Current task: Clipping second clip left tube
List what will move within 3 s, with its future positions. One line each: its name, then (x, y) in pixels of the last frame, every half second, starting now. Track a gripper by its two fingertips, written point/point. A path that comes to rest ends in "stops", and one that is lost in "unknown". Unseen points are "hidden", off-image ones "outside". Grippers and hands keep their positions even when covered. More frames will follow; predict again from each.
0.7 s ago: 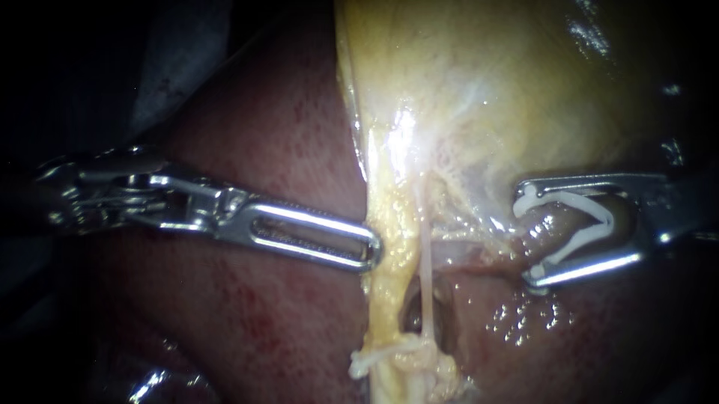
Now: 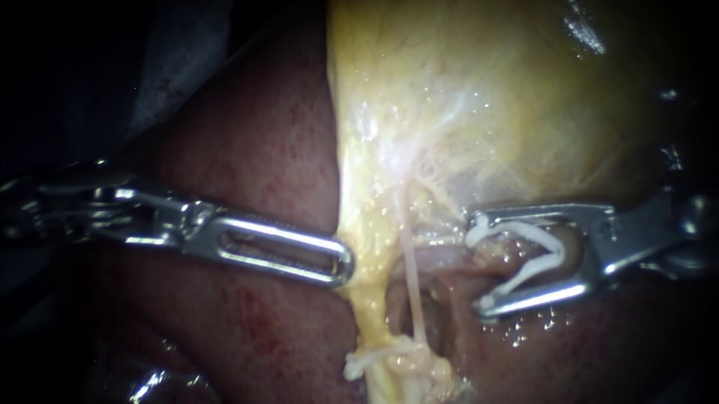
white surgical clip: (513, 260) (446, 309) (428, 316) (389, 341) (380, 343) (371, 345) (366, 347)
yellow tissue tube: (370, 278) (358, 279) stops
left gripper: (352, 267)/(353, 260) (338, 275)/(340, 267) stops
right gripper: (469, 217)/(476, 311) (407, 272)/(409, 359) (392, 284)/(394, 364) (366, 311)/(342, 382) (350, 323)/(336, 374) (333, 336)/(330, 367) (324, 343)/(327, 362)

